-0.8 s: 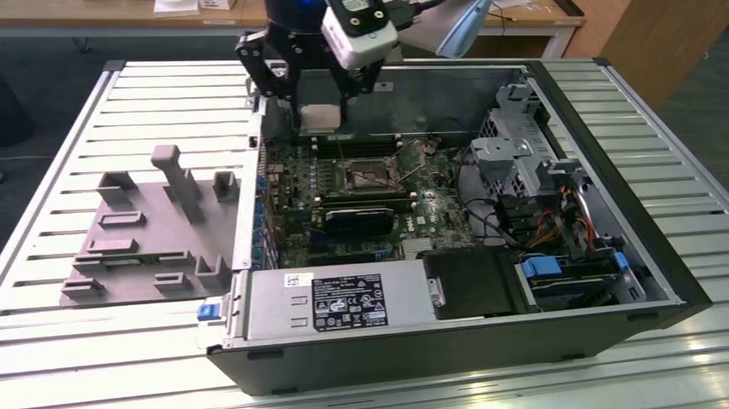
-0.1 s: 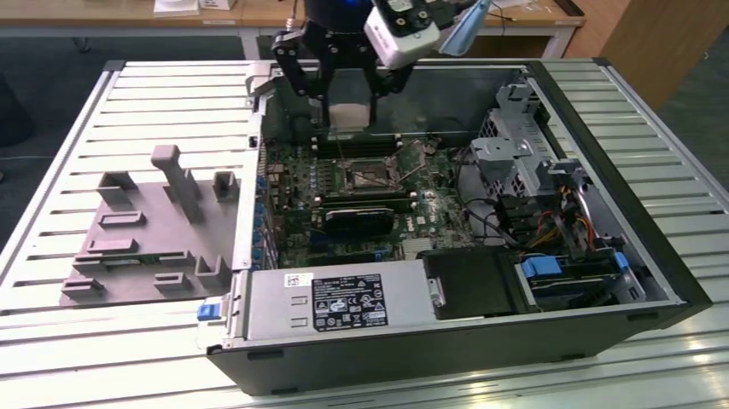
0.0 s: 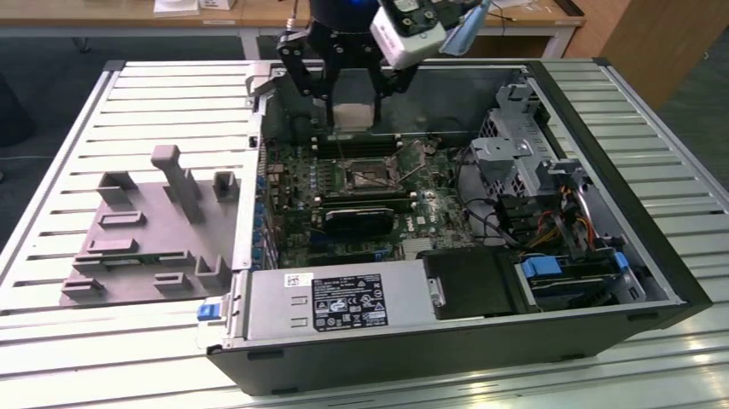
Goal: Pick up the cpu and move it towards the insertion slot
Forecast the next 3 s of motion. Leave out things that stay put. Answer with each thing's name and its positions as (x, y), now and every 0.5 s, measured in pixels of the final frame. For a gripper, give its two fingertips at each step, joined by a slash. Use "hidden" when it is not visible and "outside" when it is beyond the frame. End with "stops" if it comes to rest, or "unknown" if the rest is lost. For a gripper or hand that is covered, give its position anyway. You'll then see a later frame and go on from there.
silver square CPU: (353, 116) (372, 114) (386, 111) (395, 107) (393, 100) (392, 95) (391, 92)
gripper: (386, 126)/(347, 127) (405, 125)/(366, 126) (420, 122)/(382, 123) (425, 117)/(388, 118) (423, 109)/(387, 110) (420, 102)/(385, 103) (419, 99)/(384, 100)

